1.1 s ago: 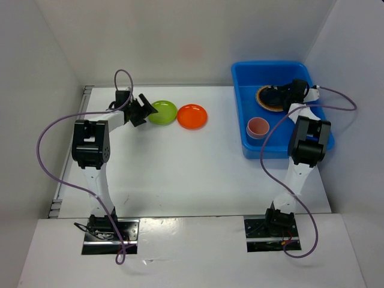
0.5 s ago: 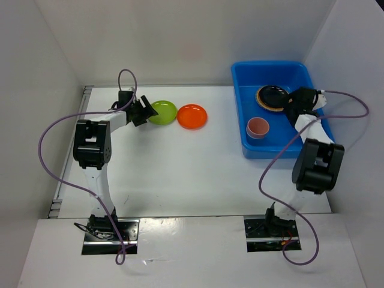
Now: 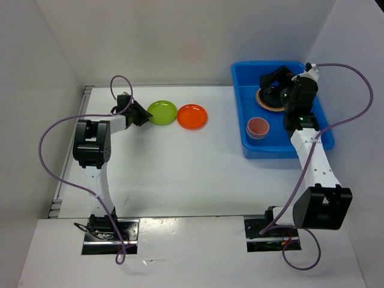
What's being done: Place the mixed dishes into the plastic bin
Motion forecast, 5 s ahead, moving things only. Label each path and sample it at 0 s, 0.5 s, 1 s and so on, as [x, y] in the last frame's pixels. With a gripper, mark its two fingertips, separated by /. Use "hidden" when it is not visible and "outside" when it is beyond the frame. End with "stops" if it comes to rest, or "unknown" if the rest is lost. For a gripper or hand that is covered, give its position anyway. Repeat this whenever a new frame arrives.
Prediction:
green plate: [162, 112] [162, 113] [164, 91] [175, 102] [183, 103] [212, 90] [271, 86] [276, 98] [275, 96] stops
robot's left gripper: [148, 119]/[152, 115] [149, 119]/[149, 119] [151, 91]/[151, 91] [161, 103]/[161, 103] [165, 105]/[166, 105] [156, 105]/[167, 98] [168, 122]/[179, 115] [172, 119]/[184, 112] [173, 118]/[185, 111] [173, 119]/[186, 113] [176, 119]/[187, 113]
robot's right gripper: [262, 76]/[276, 87] [225, 81]/[239, 83] [196, 96]/[208, 96] [183, 98]/[193, 98] [184, 102]/[185, 102] [224, 84]/[225, 84] [277, 89]/[277, 90] [284, 103]/[284, 105] [281, 91]/[283, 103] [278, 96]/[285, 110] [288, 81]/[299, 97]

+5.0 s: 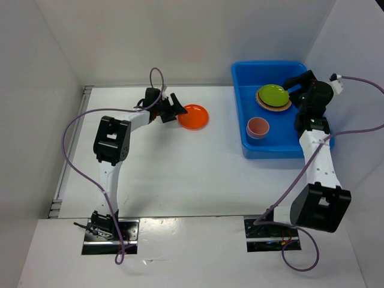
orange plate: [193, 116] [195, 118] [196, 117] [189, 97] [192, 99] [198, 100] [221, 88] [279, 82] [275, 95] stops
robot's left gripper: [177, 119]/[187, 113] [181, 121]/[186, 117] [182, 124]/[182, 124] [174, 96]/[174, 96] [177, 101]/[177, 101] [180, 104]/[180, 104] [166, 107]/[175, 100] [165, 115]/[174, 108] [166, 120]/[175, 112] [162, 125]/[173, 118] [153, 121]/[168, 117]
robot's right gripper: [287, 80]/[298, 96] [254, 83]/[267, 92] [232, 86]/[245, 89] [208, 97]/[219, 98] [200, 98]/[209, 99] [203, 100]/[204, 100] [227, 81]/[228, 82] [285, 88]/[285, 89] [280, 101]/[280, 102] [278, 86]/[284, 102] [282, 96]/[293, 112]

